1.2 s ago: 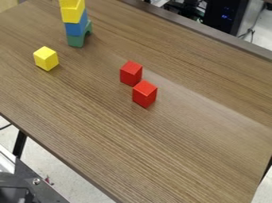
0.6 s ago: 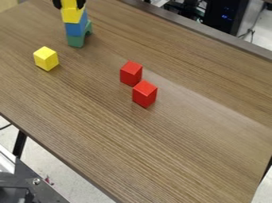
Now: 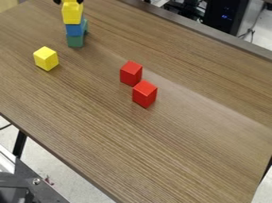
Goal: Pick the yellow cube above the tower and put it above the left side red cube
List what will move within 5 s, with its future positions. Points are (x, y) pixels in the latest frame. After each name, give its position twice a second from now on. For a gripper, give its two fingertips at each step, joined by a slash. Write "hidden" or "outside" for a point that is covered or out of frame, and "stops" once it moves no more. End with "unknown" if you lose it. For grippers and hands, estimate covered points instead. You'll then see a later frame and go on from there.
yellow cube: (69, 0) hidden (121, 21) (125, 40) (131, 54) (133, 68) (132, 68) (132, 65) (131, 64) (128, 64) (129, 61)
black robot gripper: (58, 3)/(79, 3) outside (110, 30)/(129, 34) (113, 49)/(132, 53) (119, 64)/(139, 69) (121, 76)/(140, 82) (120, 76)/(139, 83) (119, 73)/(139, 81) (118, 72)/(137, 80) (115, 71)/(135, 79) (117, 68)/(136, 75)

